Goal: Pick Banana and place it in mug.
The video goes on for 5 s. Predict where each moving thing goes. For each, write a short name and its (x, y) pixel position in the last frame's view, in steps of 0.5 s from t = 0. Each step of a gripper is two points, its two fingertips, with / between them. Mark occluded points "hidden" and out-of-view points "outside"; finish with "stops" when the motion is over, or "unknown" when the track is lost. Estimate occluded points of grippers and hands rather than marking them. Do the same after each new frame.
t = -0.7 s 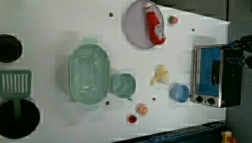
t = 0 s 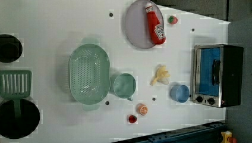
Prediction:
peeled yellow toy banana: (161, 75) (161, 75) (161, 75) (161, 75) (161, 77) (162, 72) (172, 74) (210, 72) (231, 72) (198, 77) (155, 81)
black robot gripper: outside (186, 73)/(197, 85) (169, 81)/(171, 82) (159, 79)/(162, 78) (154, 81)/(156, 80) (156, 75)/(158, 75) (166, 77)/(168, 77) (201, 78)/(204, 78) (220, 78)/(223, 79) (189, 83)/(191, 84) (148, 87)/(150, 88)

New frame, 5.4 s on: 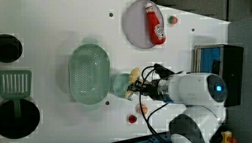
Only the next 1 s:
peeled yellow toy banana: (136, 83) (134, 83) (126, 84)
black robot gripper: (128, 87)/(130, 88) (126, 87)/(128, 88) (128, 81)/(132, 79)

